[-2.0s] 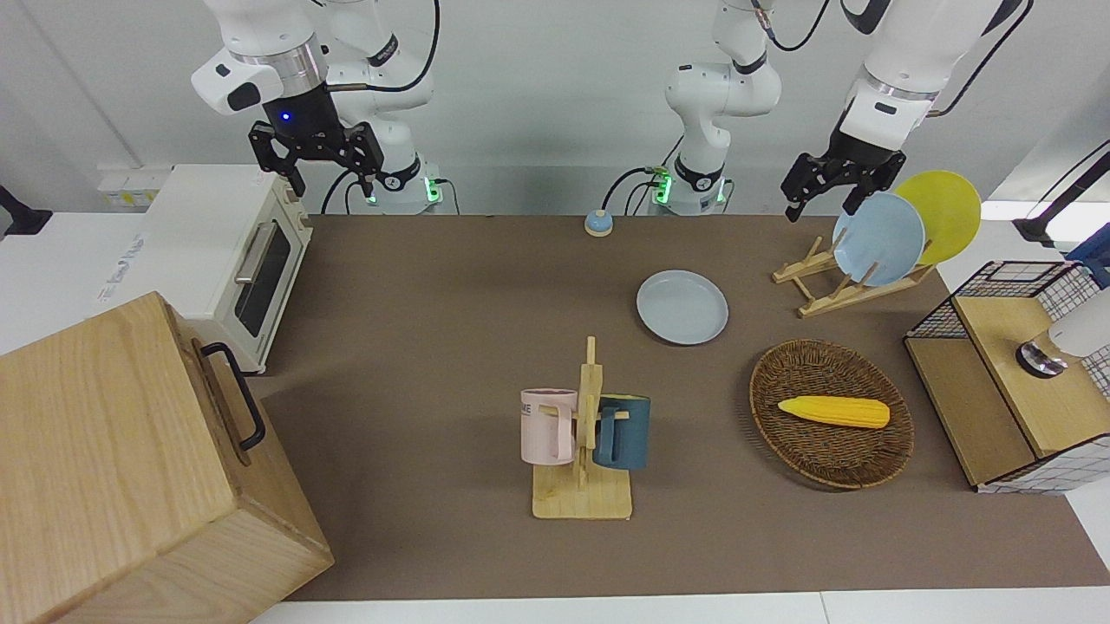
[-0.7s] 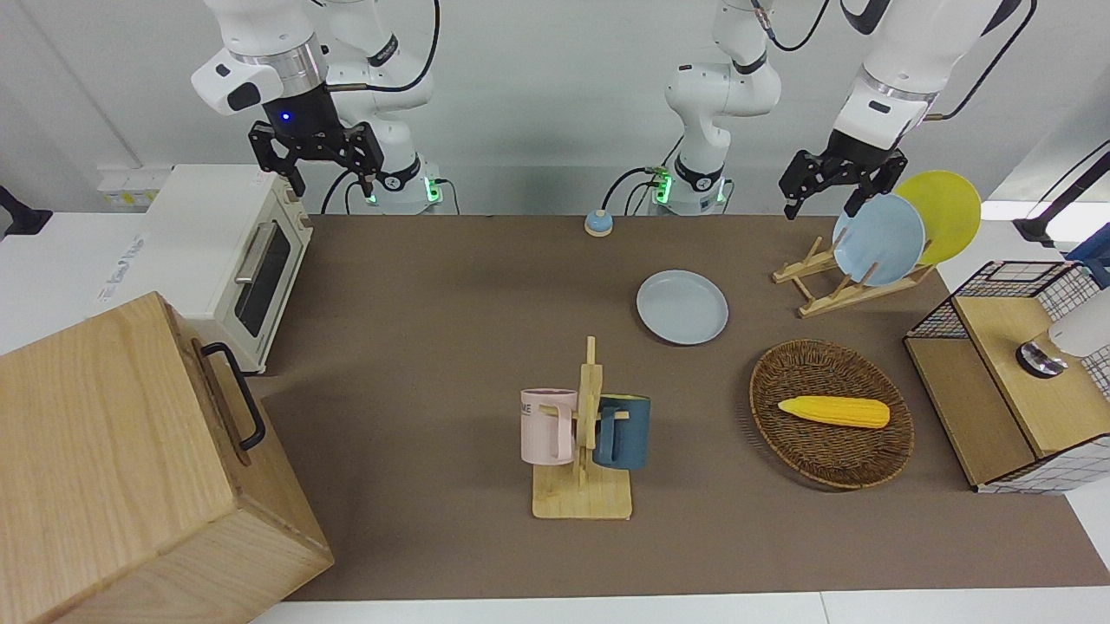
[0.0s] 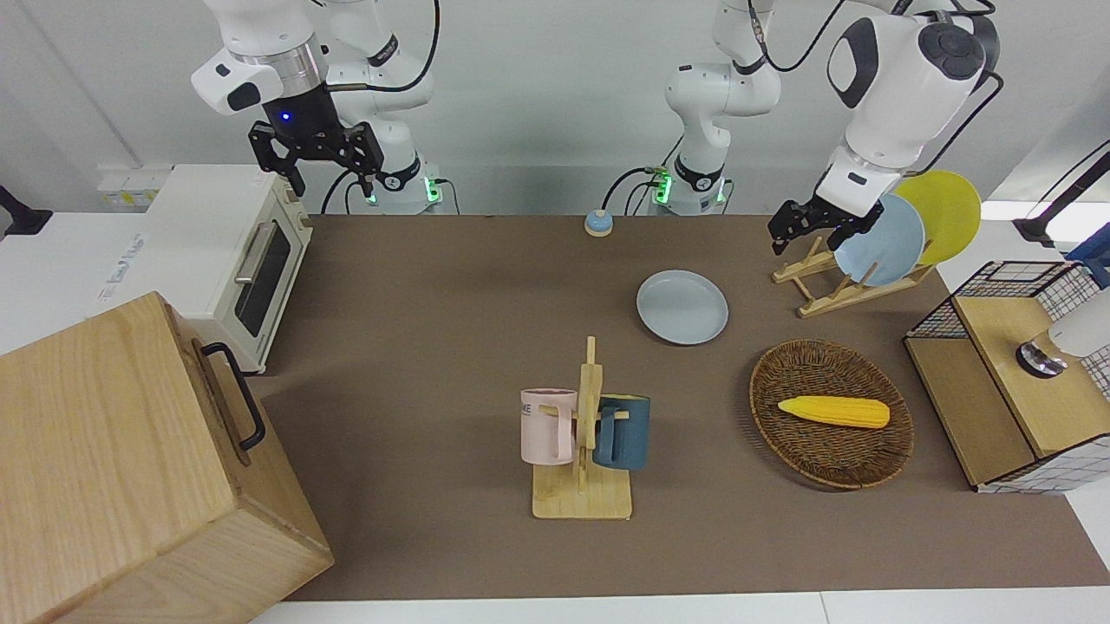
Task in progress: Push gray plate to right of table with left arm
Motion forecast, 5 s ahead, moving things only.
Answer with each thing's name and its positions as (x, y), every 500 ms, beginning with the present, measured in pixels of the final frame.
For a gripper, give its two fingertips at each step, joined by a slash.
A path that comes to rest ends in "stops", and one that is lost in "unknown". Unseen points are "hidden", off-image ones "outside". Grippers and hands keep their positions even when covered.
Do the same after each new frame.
robot's left gripper: (778, 251)/(828, 247) (754, 281)/(799, 276) (726, 295)/(764, 289) (712, 288)/(746, 284) (701, 289)/(731, 284) (705, 292)/(720, 289) (711, 294)/(718, 292) (715, 294)/(717, 294) (715, 294)/(717, 294) (715, 294)/(716, 294) (701, 296)/(703, 296)

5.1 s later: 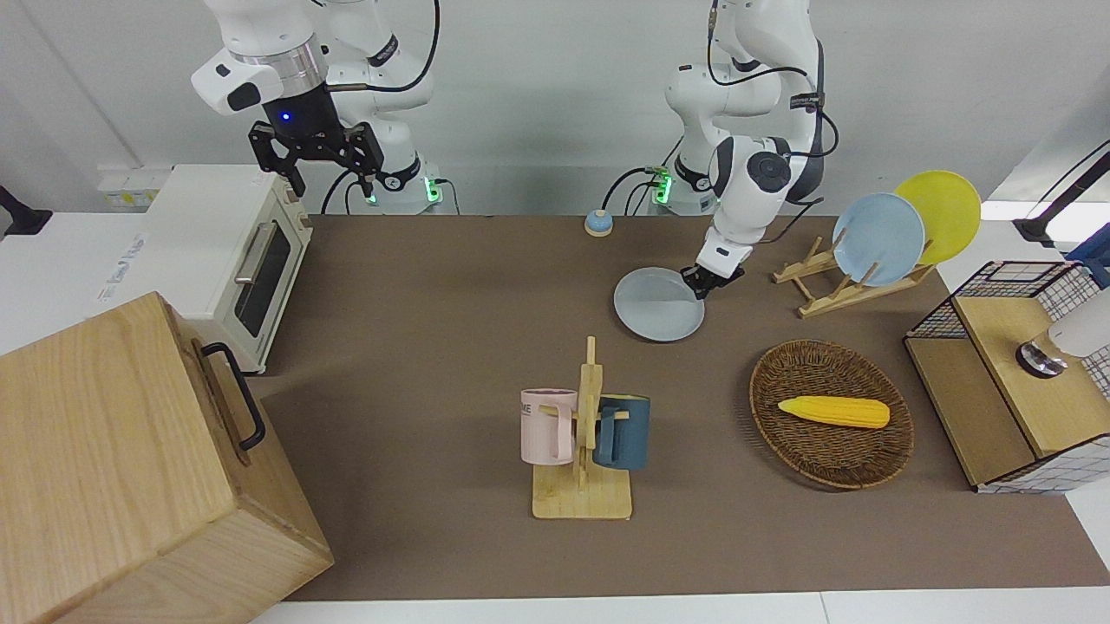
gray plate: (659, 303) (633, 301) (609, 300) (576, 301) (548, 302) (522, 303) (497, 303) (481, 302) stops
robot's left gripper: (699, 296)/(701, 296) (673, 294)/(674, 293) (650, 296)/(651, 296) (618, 298)/(620, 298) (590, 301)/(592, 301) (562, 302)/(564, 302) (541, 301)/(543, 301) (525, 300)/(527, 300) (518, 299)/(522, 300) (506, 298)/(534, 301) (500, 292)/(540, 296)

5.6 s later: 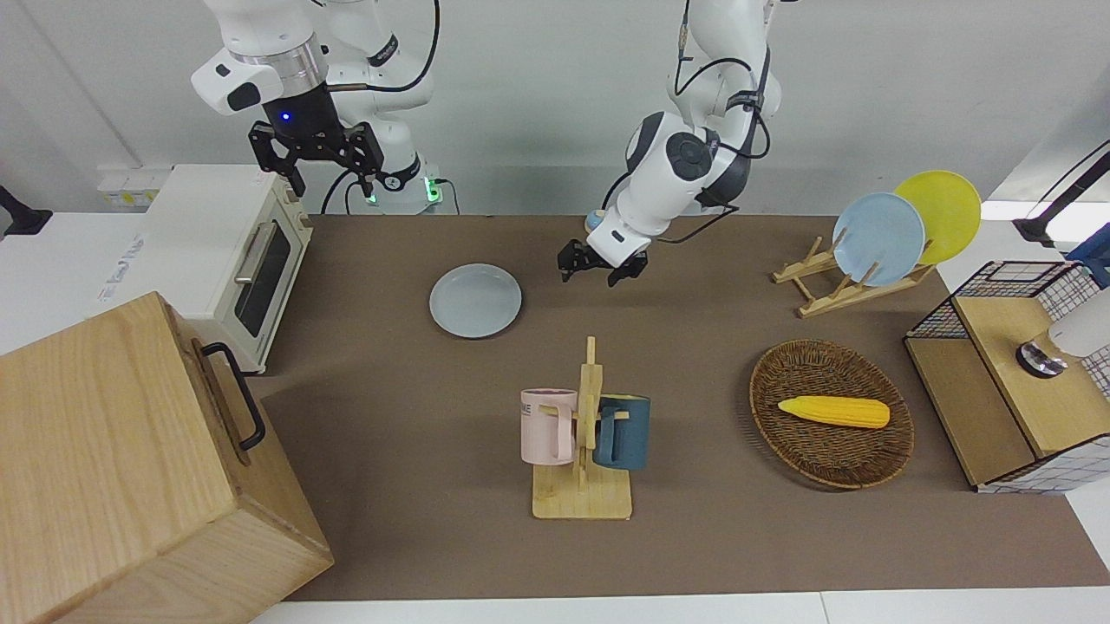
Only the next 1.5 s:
robot's left gripper: (566, 279)/(608, 283) (622, 275)/(667, 277) (683, 256)/(732, 255) (743, 221)/(796, 220)

